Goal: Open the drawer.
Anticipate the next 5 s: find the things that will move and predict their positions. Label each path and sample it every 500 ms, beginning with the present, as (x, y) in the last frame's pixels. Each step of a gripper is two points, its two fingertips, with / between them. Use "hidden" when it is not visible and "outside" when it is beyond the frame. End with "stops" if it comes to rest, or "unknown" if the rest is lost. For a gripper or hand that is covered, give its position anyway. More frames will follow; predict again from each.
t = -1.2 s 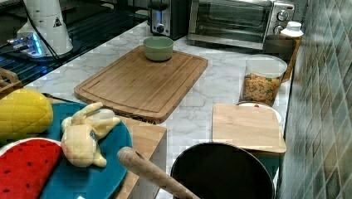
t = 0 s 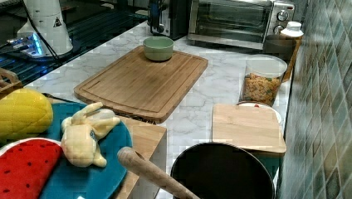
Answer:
wooden drawer with black handle: (73, 153) (73, 153) (73, 153) (73, 153) (73, 153) (73, 153) (73, 153) (73, 153) (74, 151) (80, 142) (96, 118)
black robot gripper: (155, 32)/(177, 24) (132, 51)/(154, 41) (109, 69)/(132, 58) (101, 82)/(124, 69) (94, 93)/(119, 81) (89, 104)/(117, 92) (88, 114)/(117, 102) (93, 121)/(122, 110) (98, 124)/(125, 113) (103, 117)/(129, 107) (120, 98)/(146, 90)

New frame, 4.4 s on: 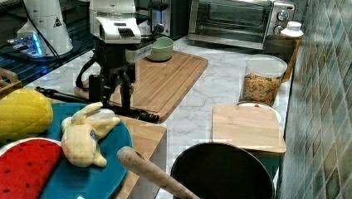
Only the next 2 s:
wooden drawer with black handle: (76, 147) (93, 123) (105, 106) (110, 100) (115, 94)
black robot gripper: (100, 121)/(126, 111) (117, 102)/(142, 93) (129, 88)/(154, 81) (132, 82)/(159, 76) (136, 76)/(164, 71)

